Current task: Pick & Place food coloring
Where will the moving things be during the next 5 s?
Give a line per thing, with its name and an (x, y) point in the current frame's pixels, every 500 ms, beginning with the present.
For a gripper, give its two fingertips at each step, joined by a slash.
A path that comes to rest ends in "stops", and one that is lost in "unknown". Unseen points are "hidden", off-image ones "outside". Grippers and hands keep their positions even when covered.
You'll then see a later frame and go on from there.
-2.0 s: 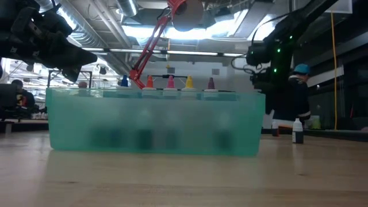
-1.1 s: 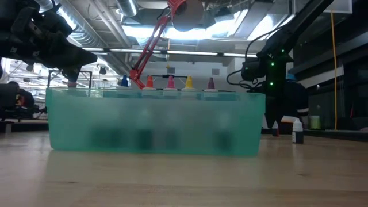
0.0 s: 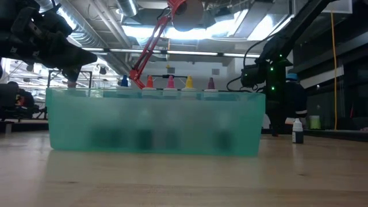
small red food coloring bottle: (275, 129) (275, 129) (275, 128) (266, 114) (255, 96) (242, 75) (223, 40) (210, 54) (202, 89) (199, 109) (194, 119)
robot's right gripper: (275, 134)/(278, 133) (274, 133)/(277, 132) (272, 130)/(275, 129) (273, 130)/(274, 129) (272, 120)/(273, 120) (237, 68)/(236, 70) (216, 14)/(213, 19) (212, 54)/(207, 57) (204, 93)/(198, 95) (202, 109)/(196, 110) (194, 117)/(190, 118)

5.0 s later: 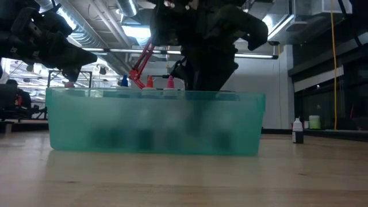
small red food coloring bottle: (194, 119) (197, 127) (198, 131) stops
small dark food coloring bottle: (297, 132) (297, 132) (297, 132) (297, 132) (297, 132) (297, 132) (297, 132) (297, 132) (294, 128) (271, 102) (221, 52)
robot's right gripper: (194, 117)/(190, 118) (199, 125)/(193, 126) (195, 102)/(186, 105) (209, 53)/(203, 56) (251, 68)/(248, 69) (291, 95)/(289, 98) (289, 122)/(287, 123) (294, 139)/(292, 137) (296, 138)/(295, 138) (266, 111)/(265, 112) (217, 52)/(215, 55)

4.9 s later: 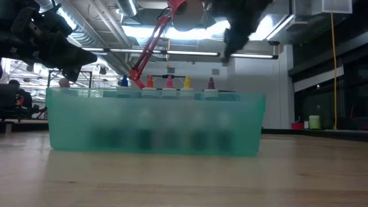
small dark food coloring bottle: (228, 51) (194, 57) (175, 85) (159, 98) (161, 114) (162, 119) (163, 121) (163, 124) (153, 102) (155, 109) (160, 124)
robot's right gripper: (225, 56)/(224, 59) (182, 54)/(180, 57) (174, 94)/(169, 96) (164, 108)/(160, 108) (156, 111)/(154, 111) (153, 123)/(150, 122) (158, 124)/(156, 124) (161, 127)/(158, 126) (150, 104)/(148, 104) (151, 101)/(148, 101) (161, 119)/(157, 118)

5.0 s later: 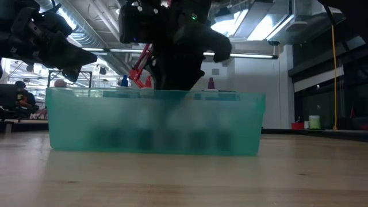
robot's right gripper: (161, 119)/(157, 118) (156, 118)/(152, 117) (155, 117)/(148, 116) (154, 116)/(148, 114) (156, 78)/(151, 77) (225, 28)/(220, 30) (351, 26)/(338, 39) outside outside outside outside

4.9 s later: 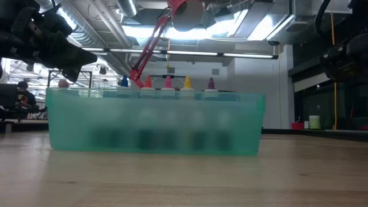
small white-labeled food coloring bottle: hidden (358, 100) (237, 81) (198, 98) (199, 114) (203, 120) (205, 125) (207, 129) stops
robot's right gripper: outside (361, 100)/(366, 105) (236, 66)/(241, 71) (189, 95)/(193, 98) (196, 111)/(201, 113) (204, 120)/(208, 121) (202, 122)/(207, 124) (199, 120)/(208, 123) (201, 69)/(206, 69) (243, 20)/(243, 20) (275, 18)/(275, 18)

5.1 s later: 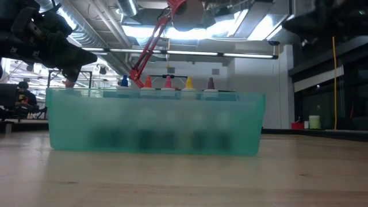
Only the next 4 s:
robot's right gripper: (281, 25)/(281, 25) (287, 43)/(287, 43) (292, 56)/(291, 57) (291, 61)/(290, 61) (288, 65)/(287, 66) stops

